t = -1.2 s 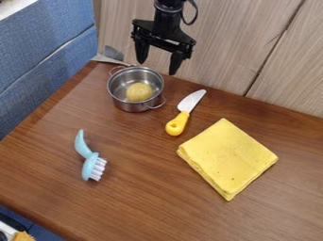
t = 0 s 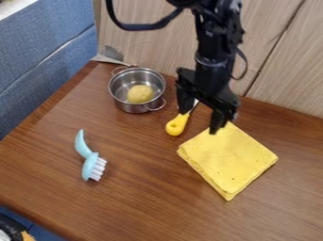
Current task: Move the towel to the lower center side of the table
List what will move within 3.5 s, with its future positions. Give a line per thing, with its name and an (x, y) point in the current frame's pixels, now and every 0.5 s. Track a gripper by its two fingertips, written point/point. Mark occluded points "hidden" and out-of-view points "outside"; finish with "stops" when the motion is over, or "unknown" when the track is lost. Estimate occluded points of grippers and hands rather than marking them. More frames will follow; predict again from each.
yellow towel: (227, 158) (227, 158) (227, 158) (220, 162) (183, 179) (146, 195) (134, 200) (129, 202)
light blue dish brush: (90, 158) (90, 158) (90, 158) (89, 159) (88, 159) (86, 160) (85, 163) (84, 165)
black robot gripper: (183, 114)/(212, 134) (203, 132)/(230, 156) (205, 141)/(231, 164) (197, 145)/(222, 168) (161, 159)/(184, 185) (125, 174)/(146, 201) (121, 169)/(142, 196) (124, 162)/(145, 187)

